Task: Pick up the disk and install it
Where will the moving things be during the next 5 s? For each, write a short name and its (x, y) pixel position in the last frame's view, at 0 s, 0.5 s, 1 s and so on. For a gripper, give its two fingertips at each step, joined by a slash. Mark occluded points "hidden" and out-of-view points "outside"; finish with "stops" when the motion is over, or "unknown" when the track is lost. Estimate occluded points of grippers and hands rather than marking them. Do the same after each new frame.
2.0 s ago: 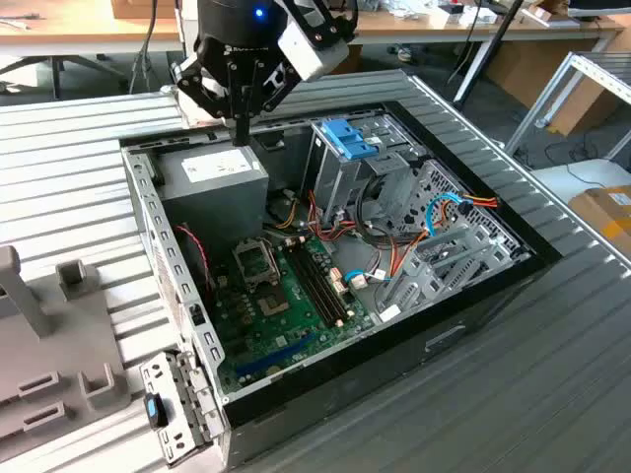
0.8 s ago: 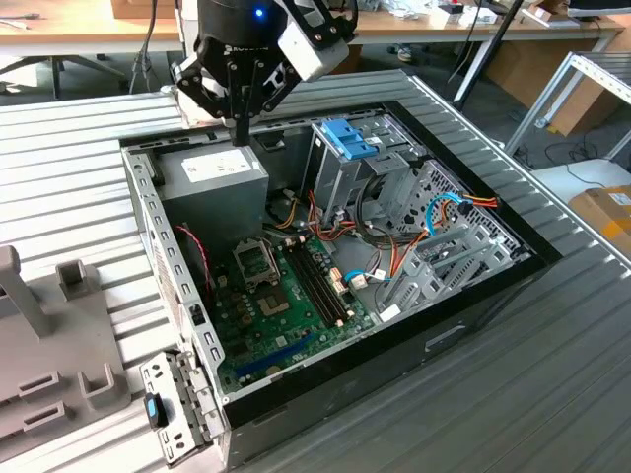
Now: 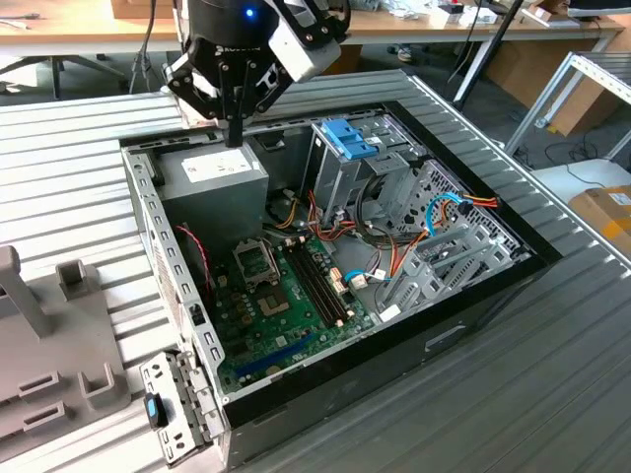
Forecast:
gripper: (231, 144)/(231, 144) (228, 144)/(228, 144) (222, 145)/(221, 145) (218, 146)/(217, 146) (209, 148)/(208, 148) (199, 149)/(199, 149) (191, 151)/(191, 151) (181, 153)/(181, 153) (172, 154)/(172, 154) (163, 156)/(163, 156) (150, 158)/(149, 158)

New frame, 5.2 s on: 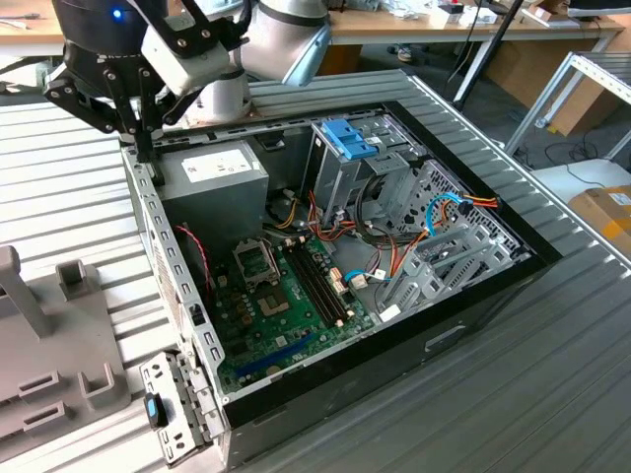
gripper: (145, 159)/(145, 159) (130, 162)/(129, 162) (117, 164)/(117, 164) (105, 166)/(104, 166) (92, 168)/(91, 168) (78, 171)/(77, 171) (65, 173)/(64, 173) (51, 176)/(50, 176) (37, 178)/(36, 178) (23, 181)/(22, 181) (8, 183)/(7, 184)

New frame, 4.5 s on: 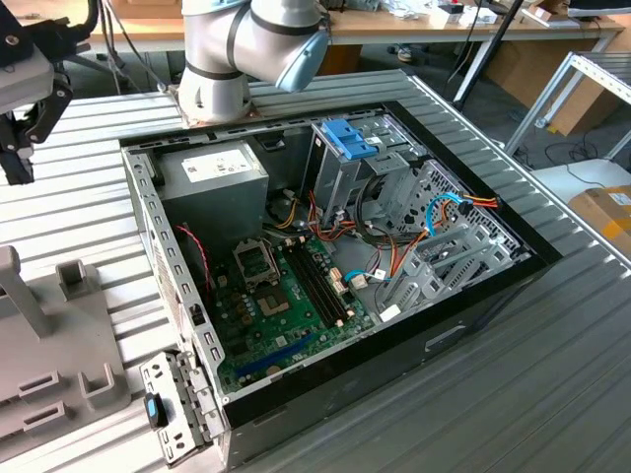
gripper: (23, 181)/(22, 181) (8, 183)/(7, 184) outside outside outside outside outside outside outside outside outside

